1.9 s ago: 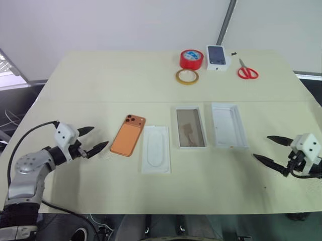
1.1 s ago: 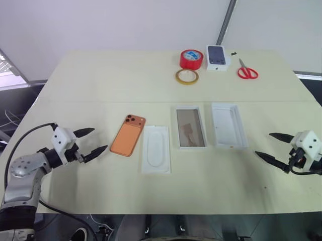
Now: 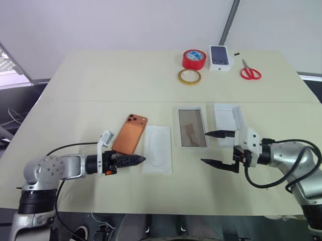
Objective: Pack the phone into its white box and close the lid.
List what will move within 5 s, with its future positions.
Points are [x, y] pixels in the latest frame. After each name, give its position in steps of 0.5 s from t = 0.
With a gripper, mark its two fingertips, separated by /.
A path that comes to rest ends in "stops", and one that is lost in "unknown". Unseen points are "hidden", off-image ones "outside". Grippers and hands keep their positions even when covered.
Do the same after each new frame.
white insert tray: [156, 149] [156, 149] [161, 149] [155, 126] [161, 117] [174, 124] [180, 134] [182, 139] stops
white box base with brown interior: [191, 128] [191, 128] [191, 128] [191, 128] [185, 133] [183, 139] [183, 141] stops
left gripper: [144, 159]/[146, 159] [152, 159]/[155, 158] [150, 160]/[152, 159] [146, 138]/[148, 137] [153, 130]/[154, 129] [165, 136]/[166, 135] [172, 142]/[173, 141] [164, 136]/[167, 138] [131, 117]/[139, 128] [127, 121]/[133, 127] [122, 125]/[126, 126]
right gripper: [205, 134]/[200, 159] [203, 132]/[198, 157] [202, 130]/[196, 154] [189, 134]/[186, 151] [181, 150]/[179, 155] [207, 150]/[206, 163] [216, 140]/[213, 155] [199, 121]/[195, 132] [177, 139]/[177, 141] [164, 136]/[164, 138] [150, 133]/[150, 135]

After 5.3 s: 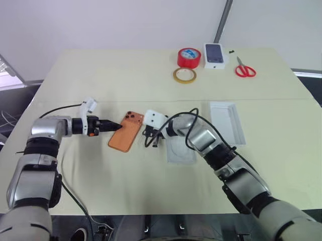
orange phone: [126, 132] [126, 132] [126, 133] [124, 133] [124, 131] [124, 124] [129, 125] [135, 127] [138, 128] [149, 128] [162, 133]
white insert tray: [180, 139] [180, 139] [180, 139] [180, 139] [180, 139] [180, 139] [180, 139] [180, 139] [180, 140] [177, 144] [177, 146]
white box base with brown interior: [180, 141] [180, 141] [180, 141] [180, 141] [180, 141] [180, 141] [180, 141] [180, 141] [180, 141] [177, 145] [177, 147]
left gripper: [120, 128]/[123, 126] [126, 130]/[130, 129] [131, 131]/[137, 129] [130, 133]/[133, 131] [129, 134]/[130, 132] [128, 126]/[129, 124] [133, 127]/[135, 125] [139, 128]/[140, 127] [142, 130]/[143, 128] [153, 130]/[154, 129] [166, 135]/[168, 133]
right gripper: [142, 132]/[142, 134] [140, 131]/[140, 133] [139, 131]/[139, 134] [138, 132]/[138, 134] [138, 131]/[138, 133] [143, 124]/[141, 130] [159, 141]/[158, 145] [176, 158]/[175, 161] [179, 162]/[178, 165] [174, 162]/[175, 173] [192, 151]/[192, 166]

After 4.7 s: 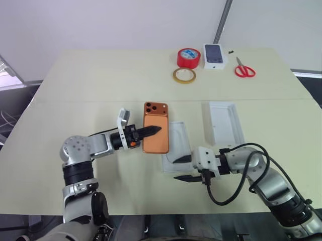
orange phone: [156, 128] [166, 137] [174, 145] [171, 142] [176, 145] [174, 146] [176, 147] [177, 147] [185, 144] [210, 146] [213, 147]
white insert tray: [176, 146] [178, 147] [178, 147] [178, 145] [180, 147] [178, 147] [177, 147] [178, 147] [185, 144] [210, 146] [213, 147]
white box base with brown interior: [176, 147] [178, 148] [178, 148] [178, 148] [178, 148] [178, 148] [178, 148] [178, 148] [185, 145] [210, 147] [213, 148]
white box lid with phone picture: [227, 125] [229, 126] [229, 126] [229, 126] [229, 126] [229, 126] [229, 126] [229, 126] [233, 126] [242, 127] [244, 126]
left gripper: [160, 130]/[162, 128] [170, 139]/[172, 137] [181, 144]/[183, 142] [181, 140]/[182, 138] [182, 144]/[184, 143] [171, 147]/[175, 146] [158, 145]/[160, 145] [150, 148]/[151, 147] [170, 140]/[171, 139] [193, 142]/[194, 141] [196, 144]/[197, 143]
right gripper: [172, 162]/[174, 178] [205, 143]/[204, 158] [202, 135]/[199, 150] [197, 131]/[194, 146] [192, 129]/[189, 144] [191, 129]/[188, 144] [191, 129]/[188, 144] [192, 142]/[192, 143] [199, 142]/[199, 143] [223, 141]/[223, 143] [226, 142]/[226, 144]

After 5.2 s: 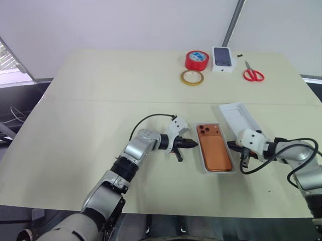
white box lid with phone picture: [244, 126] [243, 125] [240, 124] [240, 124] [240, 124] [240, 124] [222, 114] [199, 101] [182, 123] [179, 142] [188, 139]
left gripper: [197, 145]/[198, 144] [187, 136]/[190, 142] [168, 119]/[176, 138] [154, 124]/[159, 147] [150, 127]/[155, 152] [152, 124]/[159, 148] [152, 121]/[161, 144] [153, 118]/[163, 139] [155, 117]/[165, 137] [164, 128]/[169, 140] [181, 142]/[181, 143]
right gripper: [227, 143]/[227, 145] [232, 133]/[227, 140] [240, 116]/[226, 132] [240, 118]/[224, 131] [238, 123]/[225, 141] [233, 132]/[226, 139] [217, 128]/[213, 130] [197, 120]/[194, 120] [183, 143]/[181, 142] [181, 158]/[179, 157] [188, 151]/[186, 150]

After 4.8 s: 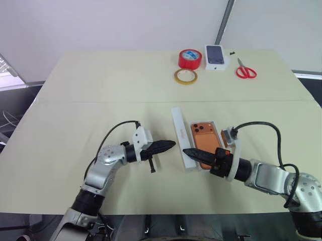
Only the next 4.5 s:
white box lid with phone picture: [184, 139] [198, 140] [207, 150] [204, 150] [204, 149] [209, 146] [216, 144] [218, 144] [217, 144] [216, 144]
left gripper: [176, 143]/[176, 144] [191, 141]/[191, 142] [205, 141]/[205, 142] [185, 149]/[185, 150] [183, 150]/[183, 151] [190, 143]/[190, 144] [197, 138]/[197, 139] [200, 136]/[200, 137] [199, 137]/[199, 138] [198, 134]/[198, 135]
right gripper: [184, 151]/[182, 150] [197, 150]/[194, 149] [243, 128]/[234, 130] [224, 131]/[221, 132] [216, 133]/[216, 135] [221, 135]/[221, 136] [230, 138]/[230, 140] [232, 141]/[232, 142] [230, 139]/[230, 141] [227, 136]/[227, 138]

